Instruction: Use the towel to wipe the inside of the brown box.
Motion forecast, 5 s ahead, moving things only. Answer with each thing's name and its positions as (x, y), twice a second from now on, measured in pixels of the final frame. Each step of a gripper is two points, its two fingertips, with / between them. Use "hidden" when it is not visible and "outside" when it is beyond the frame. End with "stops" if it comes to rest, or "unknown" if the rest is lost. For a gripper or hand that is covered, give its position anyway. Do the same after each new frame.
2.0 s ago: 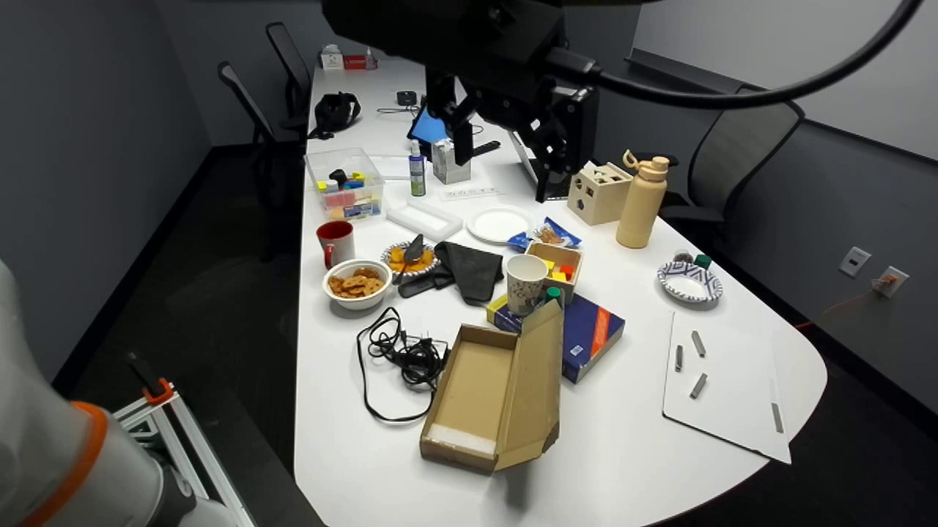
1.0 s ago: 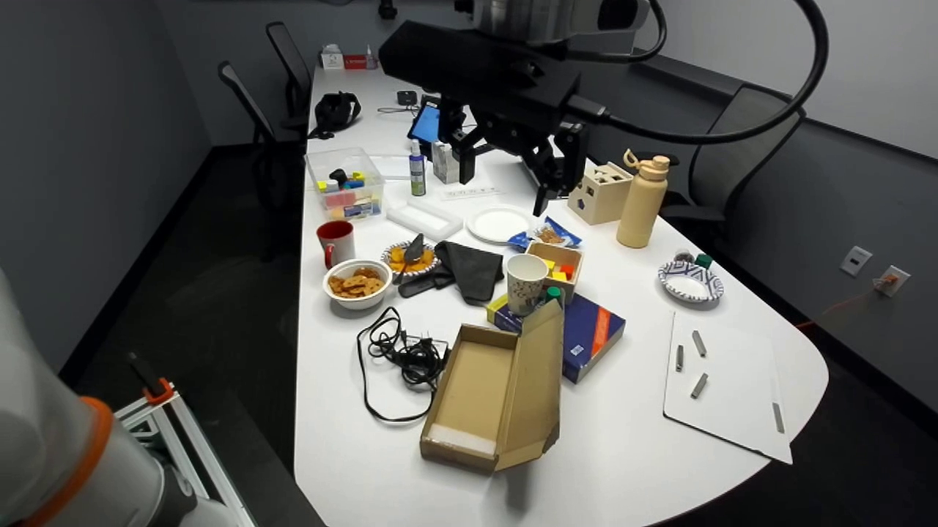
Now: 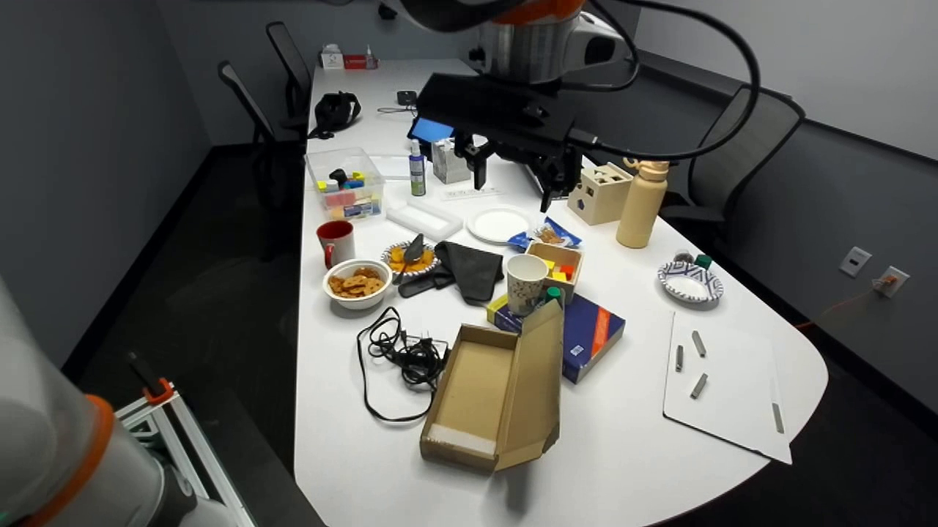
black towel: (469, 269) (469, 269) (469, 269) (469, 269) (469, 268) (467, 264) (464, 258) (458, 251) (455, 269) (457, 329) (465, 375)
gripper: (543, 209)/(483, 190) (504, 221)/(458, 209) (491, 244)/(452, 239) (498, 266)/(464, 265) (493, 270)/(474, 271) (489, 267)/(486, 267) (481, 246)/(478, 246) (478, 224)/(474, 224) (461, 229)/(457, 228) (461, 294)/(457, 292) (500, 347)/(497, 344)

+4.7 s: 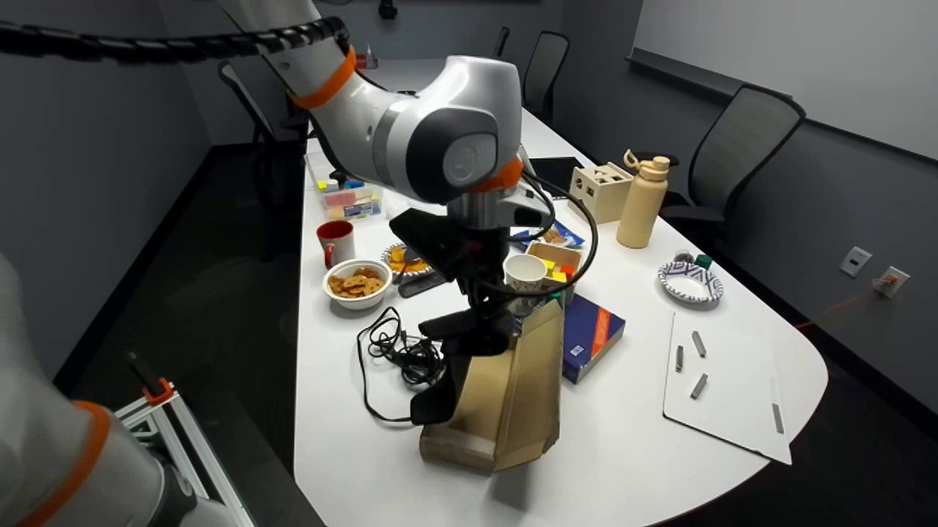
black towel: (459, 357) (464, 388) (456, 404) (476, 403) (484, 378) (470, 376) (463, 389) (457, 420) (477, 434) (491, 398) (462, 373)
brown cardboard box: (492, 395) (492, 395) (495, 395) (506, 393) (516, 388) (509, 393) (504, 405) (487, 444) (499, 447) (517, 411) (488, 386)
gripper: (481, 326)/(478, 323) (492, 365)/(489, 362) (462, 405)/(460, 401) (496, 404)/(493, 400) (495, 354)/(492, 352) (476, 354)/(473, 351) (470, 380)/(468, 377) (465, 413)/(463, 409) (494, 428)/(491, 425) (510, 382)/(507, 380) (471, 357)/(468, 354)

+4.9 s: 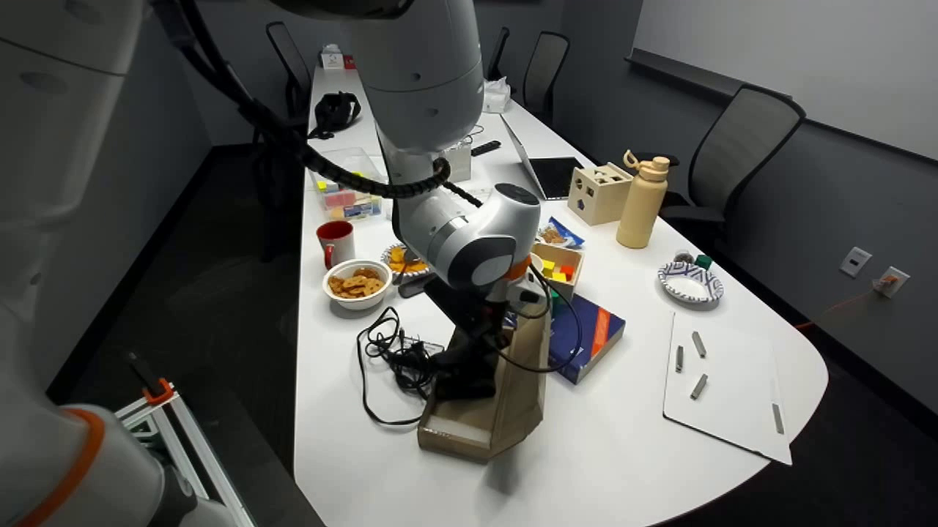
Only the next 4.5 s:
black towel: (463, 370) (452, 386) (434, 394) (424, 392) (433, 408) (460, 363) (476, 283) (484, 232) (488, 225) (492, 218)
brown cardboard box: (488, 384) (487, 405) (477, 437) (479, 442) (470, 450) stops
gripper: (475, 357)/(473, 354) (456, 375)/(454, 372) (447, 378)/(445, 374) (424, 368)/(421, 365) (436, 395)/(434, 392) (485, 343)/(483, 341) (483, 244)/(479, 243) (492, 186)/(488, 185) (490, 180)/(487, 179) (500, 199)/(496, 198)

